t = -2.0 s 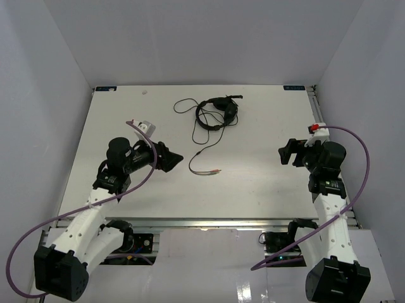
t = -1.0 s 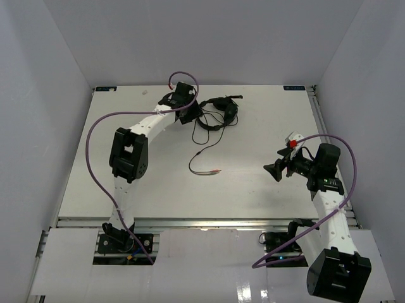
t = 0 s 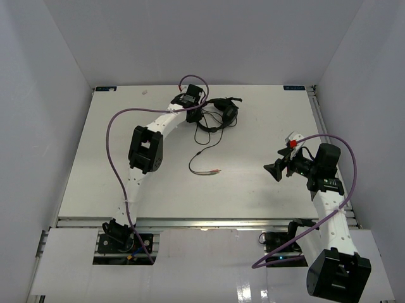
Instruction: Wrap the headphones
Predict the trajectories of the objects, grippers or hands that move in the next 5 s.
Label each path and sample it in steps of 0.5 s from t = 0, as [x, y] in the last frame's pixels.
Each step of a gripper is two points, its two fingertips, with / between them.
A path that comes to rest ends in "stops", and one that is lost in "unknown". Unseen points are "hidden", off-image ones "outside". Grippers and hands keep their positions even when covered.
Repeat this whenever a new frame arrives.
black wired headphones: [217, 114] [212, 112] [209, 146] [208, 154] [208, 156] [209, 157] [204, 143] [201, 135] [202, 137] [207, 118] [204, 104]
robot's left gripper: [196, 121]/[197, 120] [189, 112]/[190, 112] [190, 139]/[191, 139] [187, 153]/[189, 153] [185, 151]/[188, 152] [186, 155]/[188, 156] [187, 156]/[188, 156] [168, 122]/[170, 122] [178, 137]/[179, 138] [184, 116]/[185, 116] [183, 109]/[184, 108]
robot's right gripper: [264, 165]/[277, 152] [264, 165]/[278, 151] [266, 165]/[279, 152] [266, 165]/[280, 152] [266, 165]/[280, 152] [266, 165]/[280, 152] [267, 165]/[280, 152] [253, 153]/[260, 134] [239, 133]/[243, 112] [202, 135]/[204, 122] [180, 162]/[177, 153]

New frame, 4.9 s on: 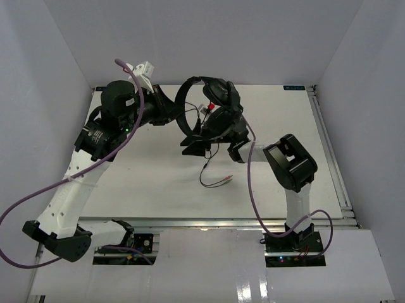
black wired headphones: [208, 109] [187, 86] [177, 78] [185, 105] [201, 149] [184, 114] [187, 92] [207, 99] [217, 114] [220, 108] [221, 109]
robot's left gripper: [183, 109]/[184, 109] [170, 99]/[171, 99] [147, 86]/[148, 85] [150, 113]/[151, 113] [177, 149]/[178, 149] [162, 124]/[163, 123] [169, 105]/[169, 105] [190, 114]/[191, 113] [194, 127]/[195, 126] [198, 119]/[199, 118] [201, 121]/[202, 121]
robot's right gripper: [182, 152]/[180, 144] [189, 173]/[189, 172] [199, 171]/[199, 170] [234, 111]/[234, 111] [234, 98]/[234, 97] [227, 114]/[227, 114] [224, 128]/[224, 128] [224, 128]/[224, 127] [226, 113]/[226, 112] [222, 123]/[222, 122] [221, 126]/[221, 125]

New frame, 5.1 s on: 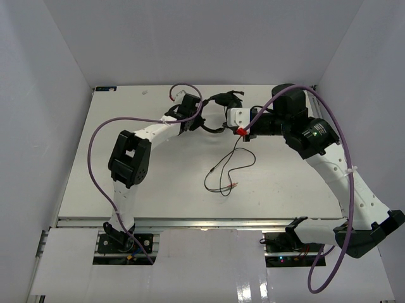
black wired headphones: [221, 112] [214, 139] [205, 150] [206, 161] [206, 161] [213, 139] [215, 83] [202, 58] [182, 59] [180, 63] [182, 63]
robot's left gripper: [201, 124]/[202, 123] [194, 138]/[195, 138] [187, 135]/[188, 135] [190, 139]/[190, 140] [189, 141]/[190, 142] [192, 124]/[193, 125] [190, 79]/[191, 79] [173, 63]/[174, 63] [151, 65]/[152, 65] [148, 67]/[149, 67] [156, 74]/[157, 73]
robot's right gripper: [222, 125]/[222, 125] [234, 112]/[234, 112] [243, 100]/[243, 99] [252, 96]/[252, 96] [255, 102]/[255, 102] [249, 113]/[249, 113] [223, 124]/[223, 123] [194, 159]/[194, 159] [204, 152]/[204, 152] [205, 157]/[205, 157] [200, 161]/[200, 160]

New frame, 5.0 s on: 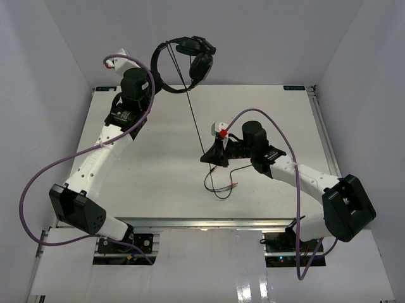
black wired headphones: [182, 63] [192, 103] [198, 133] [205, 136] [213, 137] [221, 126] [201, 58] [191, 87] [202, 140] [212, 156] [222, 122]
robot's left gripper: [155, 74]/[156, 73] [153, 96]/[154, 96] [174, 129]/[175, 129] [189, 134]/[190, 135] [194, 132]/[195, 133] [202, 105]/[203, 106] [167, 62]/[168, 61] [164, 89]/[165, 89] [182, 137]/[183, 138] [199, 135]/[200, 135] [203, 98]/[204, 99]
robot's right gripper: [200, 160]/[200, 159] [203, 139]/[203, 138] [222, 119]/[223, 119] [223, 121]/[223, 120] [224, 129]/[225, 127] [212, 147]/[213, 139] [213, 161]/[213, 161] [207, 156]/[207, 155] [229, 119]/[229, 119] [230, 124]/[231, 122] [208, 154]/[207, 147]

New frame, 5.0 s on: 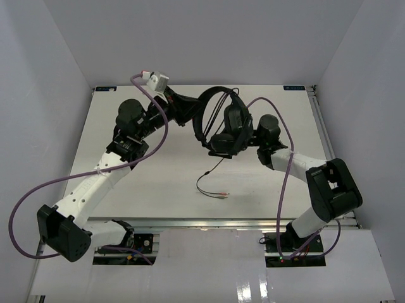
black wired headphones: [222, 122] [195, 60] [185, 59] [185, 74] [200, 154] [207, 156] [211, 154] [217, 142] [221, 125] [220, 112] [223, 113]
robot's left gripper: [204, 101]/[205, 102] [168, 65]/[169, 64] [155, 66]/[156, 66] [155, 78]/[156, 77] [179, 140]/[180, 141] [191, 136]/[192, 137] [191, 136]/[192, 136] [197, 127]/[198, 127] [202, 109]/[203, 109] [191, 99]/[192, 99] [197, 119]/[198, 118]
robot's right gripper: [208, 152]/[208, 145] [209, 163]/[209, 161] [209, 164]/[209, 163] [210, 165]/[210, 164] [220, 125]/[221, 123] [226, 130]/[226, 128] [228, 136]/[228, 135] [227, 135]/[227, 134] [226, 141]/[226, 140] [226, 142]/[226, 142] [220, 150]/[220, 150]

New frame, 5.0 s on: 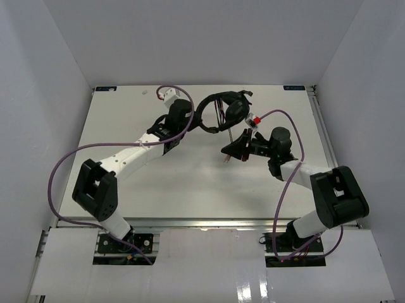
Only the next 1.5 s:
black wired headphones: [223, 112] [220, 127] [219, 136] [220, 140]
robot's left gripper: [197, 116]/[198, 116] [196, 140]/[197, 140] [194, 144]/[196, 142] [188, 144]/[206, 140]
robot's right gripper: [221, 150]/[221, 149] [221, 160]/[221, 160] [220, 162]/[222, 161] [232, 164]/[241, 155]

